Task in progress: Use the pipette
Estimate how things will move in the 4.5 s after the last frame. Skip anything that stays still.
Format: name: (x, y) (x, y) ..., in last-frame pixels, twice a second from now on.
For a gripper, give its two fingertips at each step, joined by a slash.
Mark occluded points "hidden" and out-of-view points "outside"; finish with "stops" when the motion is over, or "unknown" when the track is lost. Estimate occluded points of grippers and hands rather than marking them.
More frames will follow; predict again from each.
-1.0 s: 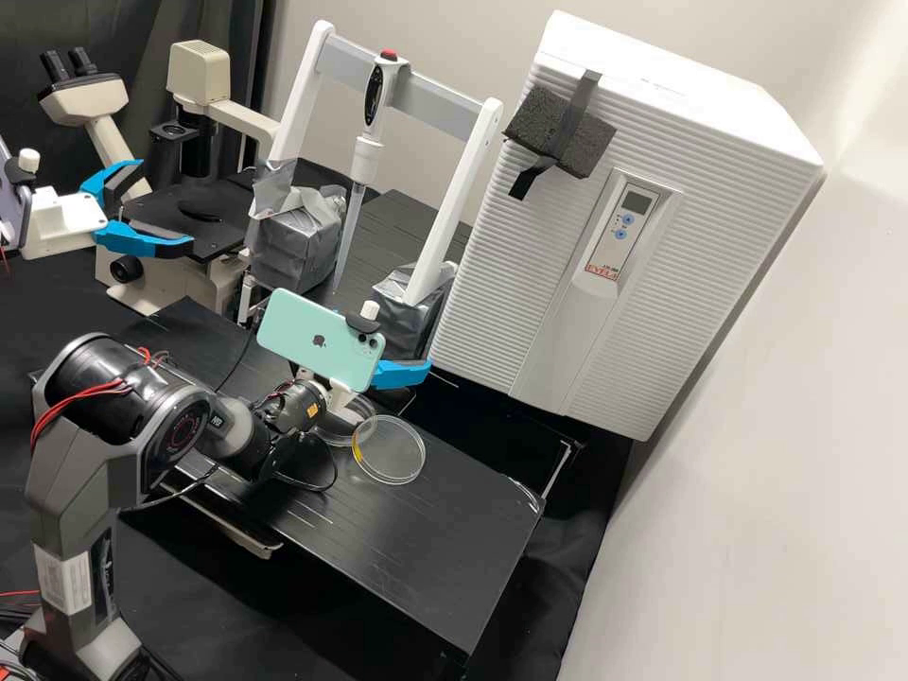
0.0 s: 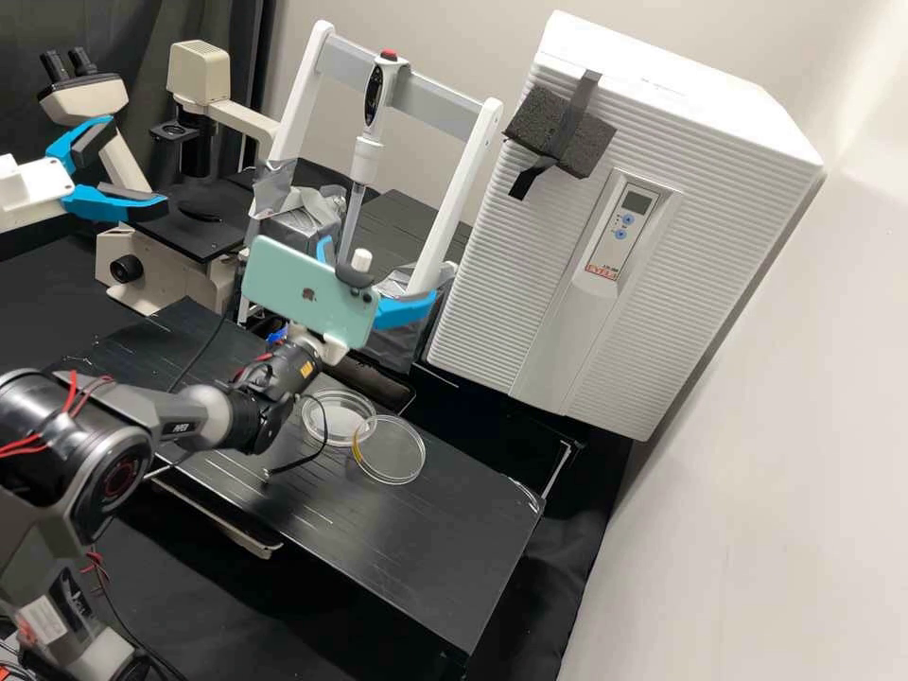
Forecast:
white pipette with red button: (366, 159) (366, 159) (366, 159) (366, 159) (366, 159) (366, 159) (366, 159) (366, 159) (366, 157) (370, 134)
robot's right gripper: (431, 307)/(335, 253) (432, 213)/(328, 163) (434, 168)/(333, 126) (401, 160)/(369, 147) (400, 153)/(368, 141) (393, 152)/(361, 139) (389, 152)/(357, 139) (387, 152)/(355, 139) (387, 149)/(354, 137) (392, 122)/(359, 108)

